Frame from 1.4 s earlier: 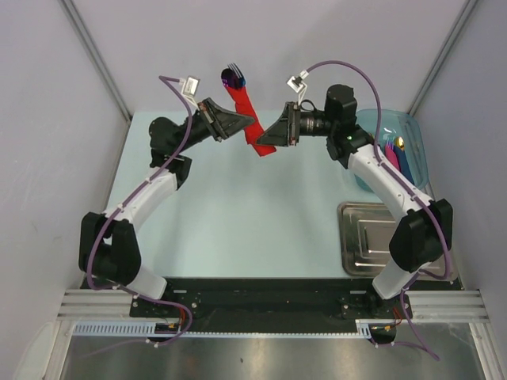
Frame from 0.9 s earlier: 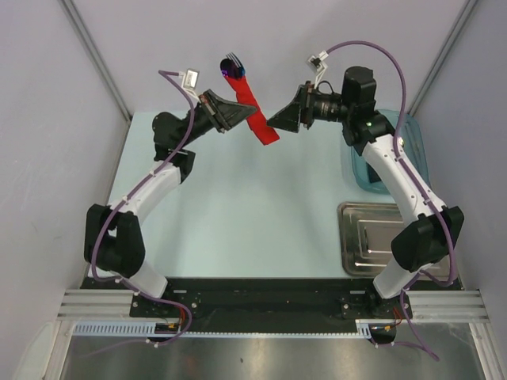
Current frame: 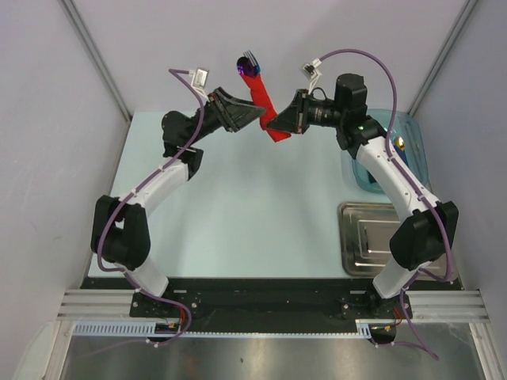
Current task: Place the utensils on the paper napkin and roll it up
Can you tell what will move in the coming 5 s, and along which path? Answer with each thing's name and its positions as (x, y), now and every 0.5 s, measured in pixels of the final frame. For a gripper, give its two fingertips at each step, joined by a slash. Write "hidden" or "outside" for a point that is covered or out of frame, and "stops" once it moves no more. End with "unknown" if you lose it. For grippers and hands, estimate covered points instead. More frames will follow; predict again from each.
red napkin utensil roll: (263, 97) (341, 99) (372, 131) (372, 141) (369, 149) (366, 157) stops
robot's left gripper: (264, 105)/(265, 108) (263, 116)/(269, 124) (259, 127)/(267, 138) (255, 129)/(263, 139) (252, 132)/(260, 140) (253, 133)/(261, 138) (253, 131)/(260, 136) (253, 130)/(260, 135) (250, 129)/(257, 133) (249, 128)/(257, 133) (241, 127)/(252, 130)
robot's right gripper: (268, 124)/(268, 124) (335, 122)/(335, 122) (374, 151)/(374, 151) (367, 166)/(367, 166) (364, 174)/(364, 174) (361, 173)/(363, 175) (359, 170)/(367, 176) (359, 170)/(371, 177) (358, 170)/(373, 177) (359, 166)/(375, 172) (362, 140)/(385, 145)

